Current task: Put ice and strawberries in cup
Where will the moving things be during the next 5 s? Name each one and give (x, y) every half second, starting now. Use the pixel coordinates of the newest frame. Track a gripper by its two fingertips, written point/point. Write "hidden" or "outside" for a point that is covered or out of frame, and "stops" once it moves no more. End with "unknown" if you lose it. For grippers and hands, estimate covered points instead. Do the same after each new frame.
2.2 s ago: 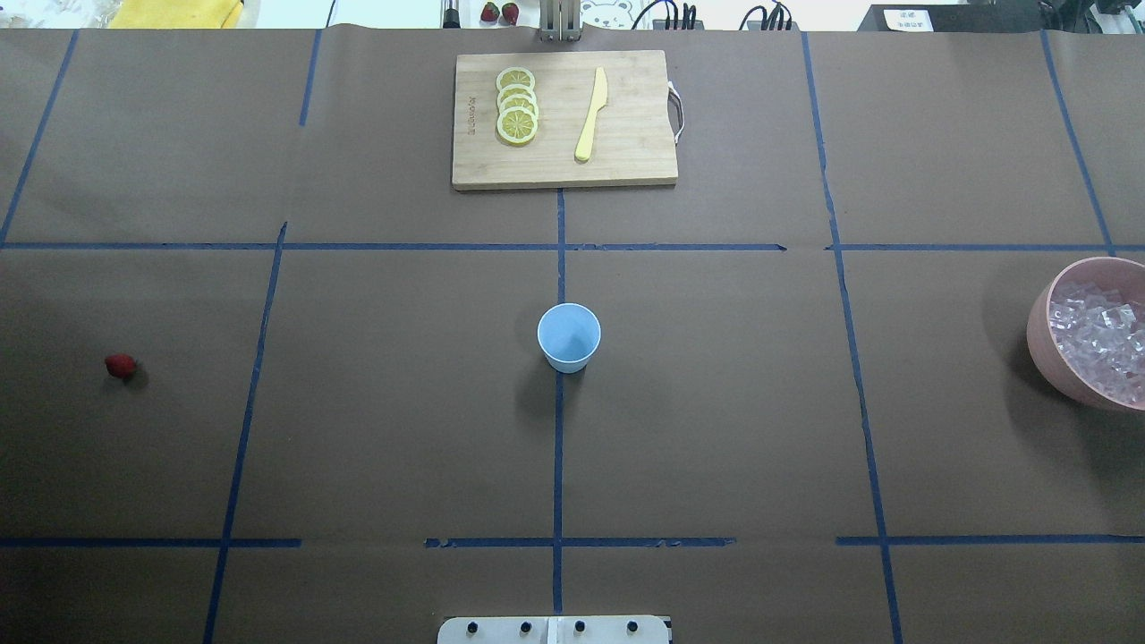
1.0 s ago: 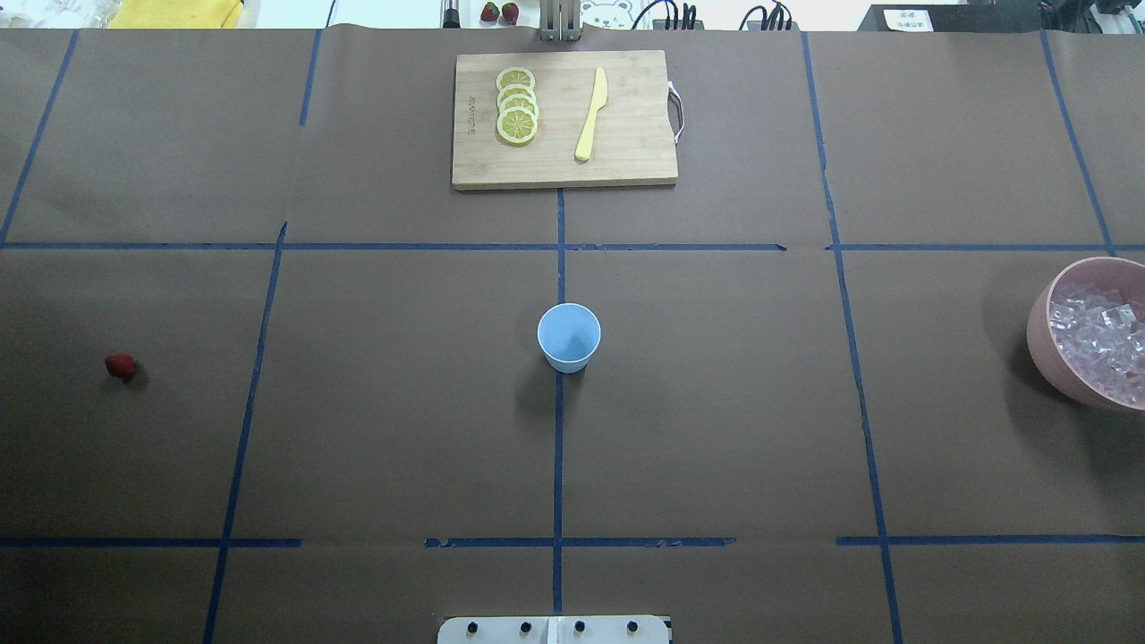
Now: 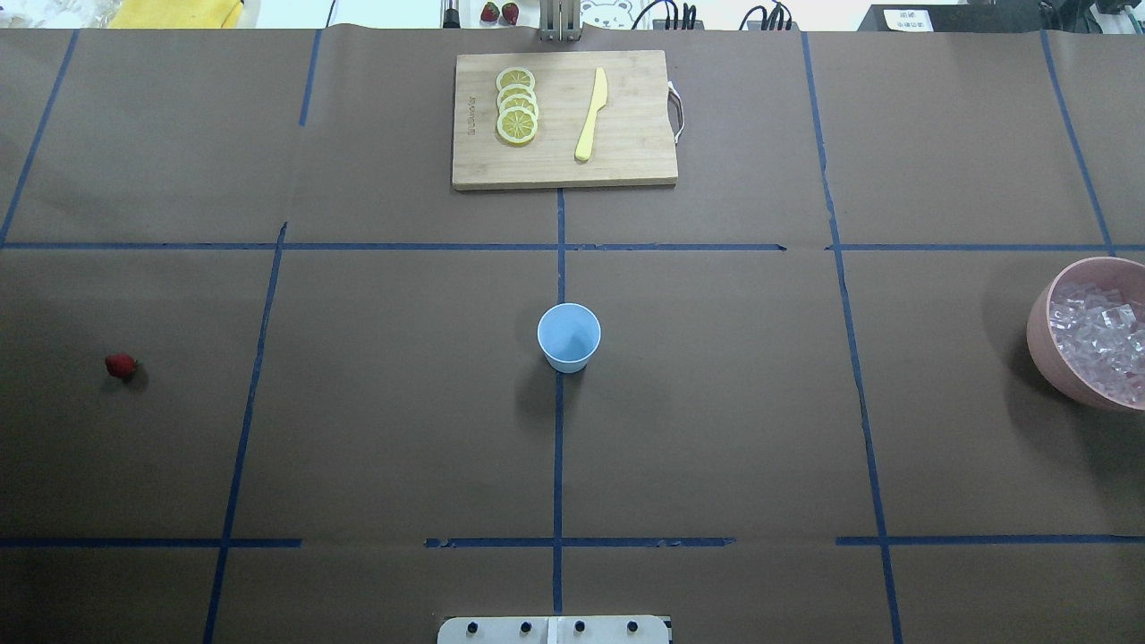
clear ice cube: (1118, 336) (1118, 336) (1118, 336) (1118, 336) (1118, 336) (1118, 336) (1118, 336) (1114, 339) (1104, 342) (1080, 335) (1014, 320)
right gripper: outside outside outside (1101, 308)/(1143, 344) (1081, 323)/(1142, 359) (1077, 327)/(1138, 363) (1078, 329)/(1136, 363) (1081, 333)/(1127, 360) (1084, 337)/(1111, 353) (1061, 329)/(1085, 346) (996, 314)/(1019, 330)

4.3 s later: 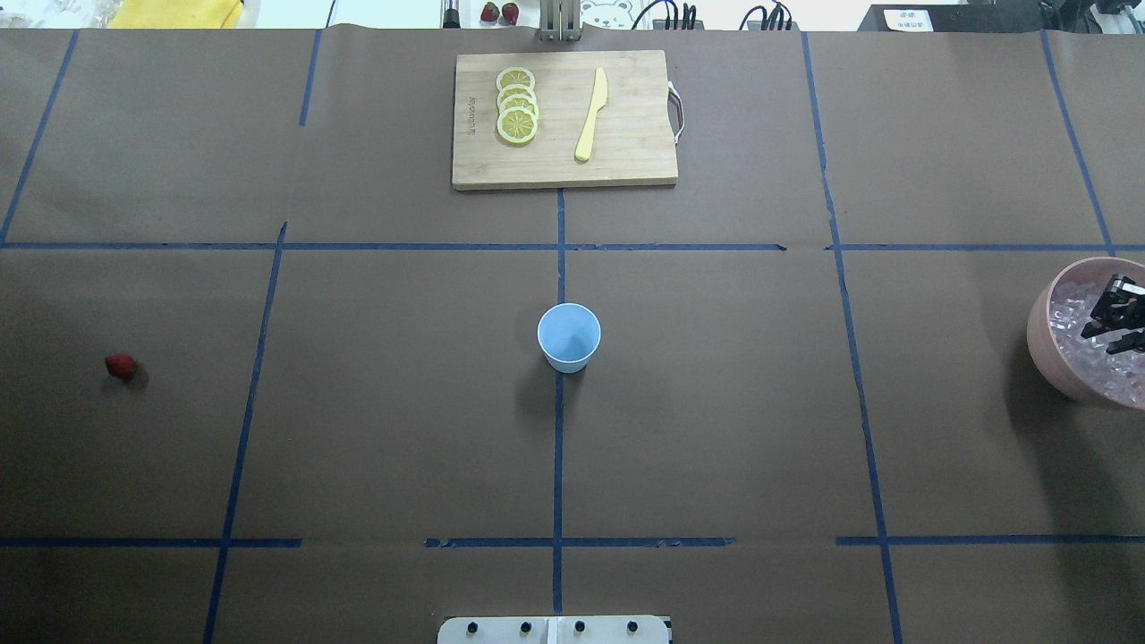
clear ice cube: (1102, 340) (1036, 325) (969, 310) (884, 302) (723, 316) (596, 328) (577, 331) (568, 341) stops
right gripper: (1082, 334)/(1107, 351) (1017, 319)/(1041, 335) (952, 304)/(974, 320) (867, 295)/(889, 310) (707, 309)/(731, 324) (580, 321)/(607, 334) (562, 322)/(591, 335) (556, 315)/(605, 334) (588, 292)/(658, 320) (775, 277)/(851, 295) (941, 279)/(1007, 296)

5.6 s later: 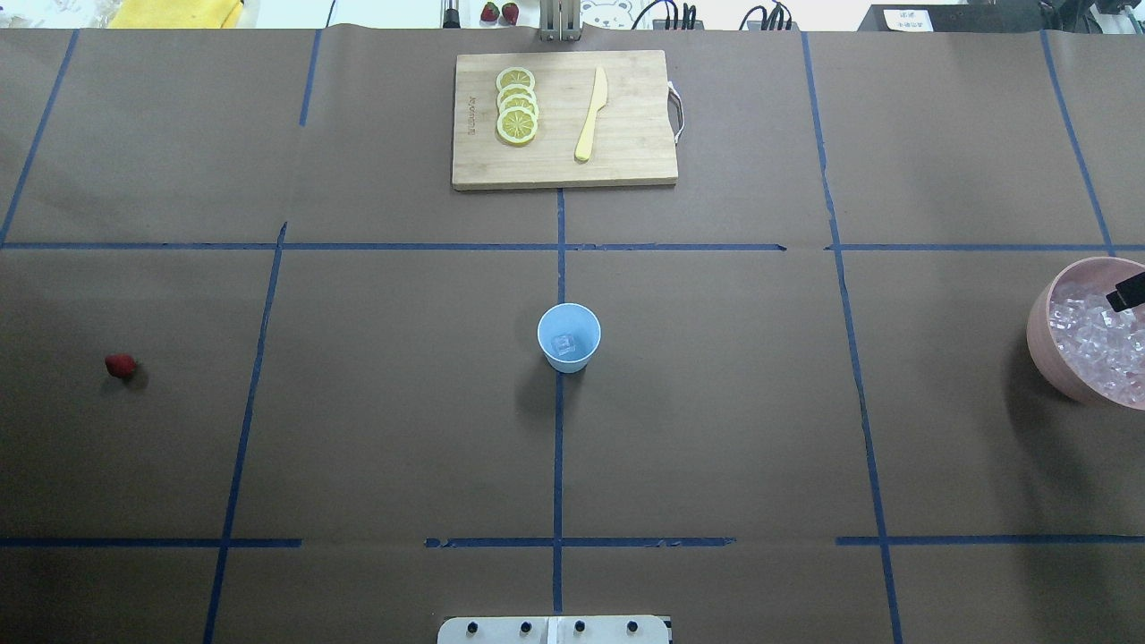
clear ice cube: (1125, 356) (1125, 356) (1125, 356) (1125, 356) (1125, 356) (1125, 356) hidden hidden hidden (1091, 308) (927, 301)
right gripper: (1111, 304)/(1143, 329) (1117, 315)/(1143, 339) (1121, 329)/(1143, 348) (1124, 344)/(1143, 358) (1118, 350)/(1143, 360) (1119, 352)/(1141, 360) (1125, 345)/(1141, 353) (1132, 333)/(1143, 342) (1139, 321)/(1143, 332) (1084, 304)/(1099, 312) (919, 299)/(937, 306)

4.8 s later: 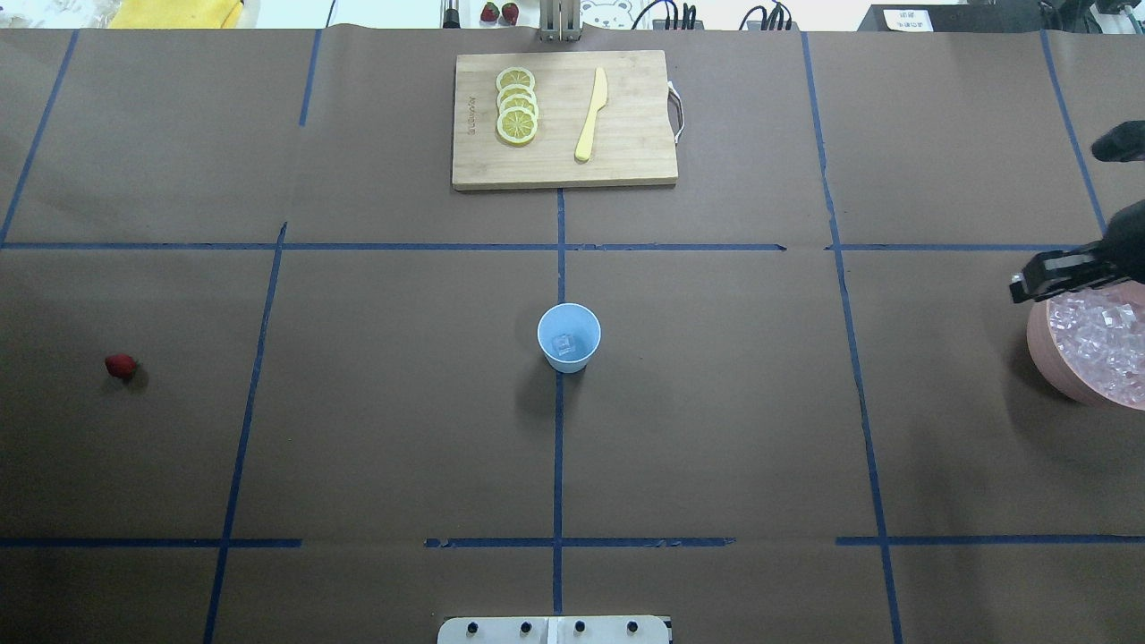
clear ice cube: (1022, 295) (828, 306) (652, 318) (569, 332) (571, 339) stops
right gripper: (1014, 292)/(1029, 299) (819, 306)/(842, 313) (644, 315)/(670, 326) (559, 325)/(584, 335) (554, 324)/(590, 337) (650, 314)/(701, 326) (837, 296)/(908, 303) (1052, 292)/(1138, 286) (1091, 307)/(1142, 308) (1109, 319)/(1143, 324) (1100, 323)/(1139, 326)

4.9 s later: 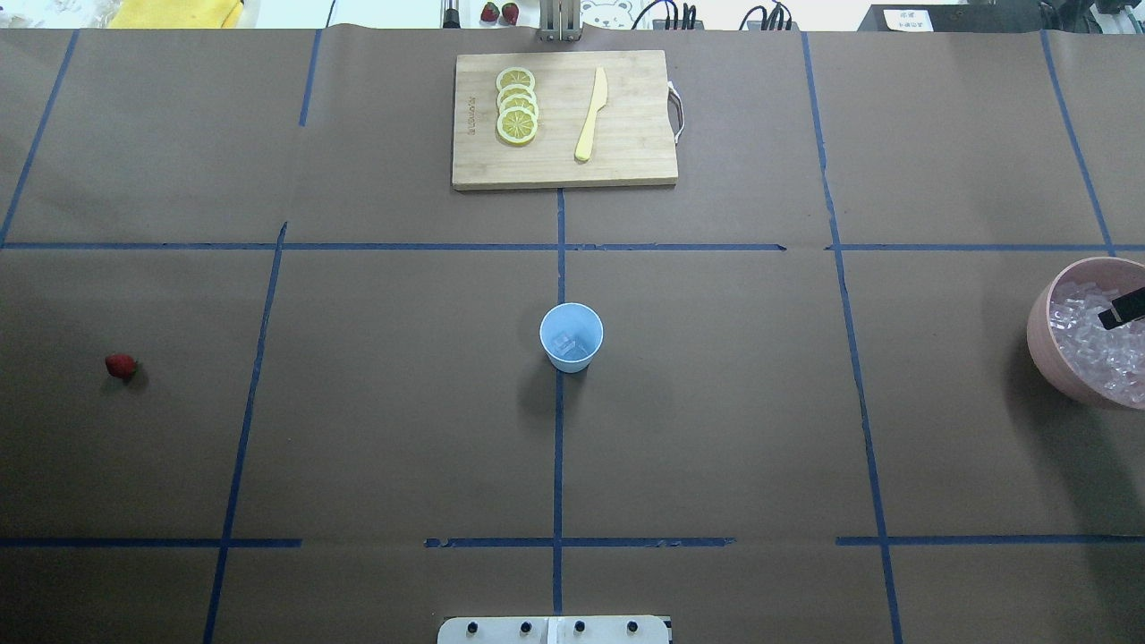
clear ice cube: (1106, 324) (1106, 324) (1106, 324) (1106, 324) (1099, 297) (1092, 268) (987, 267) (738, 306) (601, 319) (571, 333) (568, 337)
right gripper: (1102, 322)/(1143, 326) (1091, 328)/(1126, 329) (1099, 331)/(1115, 327) (1104, 329)/(1116, 324) (1096, 303)/(1110, 298) (1087, 274)/(1103, 270) (978, 271)/(997, 272) (722, 304)/(747, 315) (585, 312)/(609, 327) (554, 324)/(582, 336) (548, 320)/(593, 340)

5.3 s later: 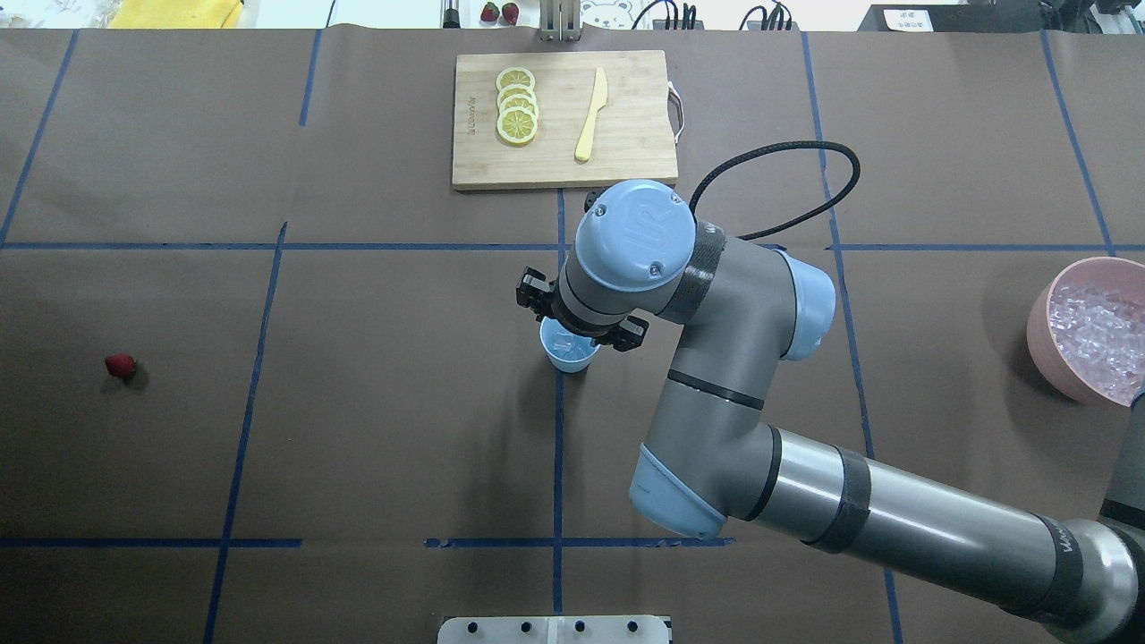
red strawberry: (120, 365) (120, 365) (120, 365) (120, 365) (120, 365) (120, 365) (120, 365) hidden hidden (404, 347) (499, 349)
left gripper: outside outside outside (60, 336)/(53, 347) (122, 342)/(117, 355) (130, 350)/(123, 363) (138, 358)/(130, 372) (147, 356)/(138, 370) (156, 346)/(149, 359) (361, 341)/(354, 354) (512, 342)/(503, 354)
right gripper: (544, 318)/(599, 342) (624, 272)/(700, 311) (837, 266)/(921, 290) (975, 252)/(1057, 266) (998, 250)/(1081, 263) (998, 250)/(1081, 263) (998, 250)/(1081, 263) (998, 251)/(1081, 264) (998, 252)/(1081, 265) (1003, 254)/(1085, 266) (1005, 254)/(1090, 267)

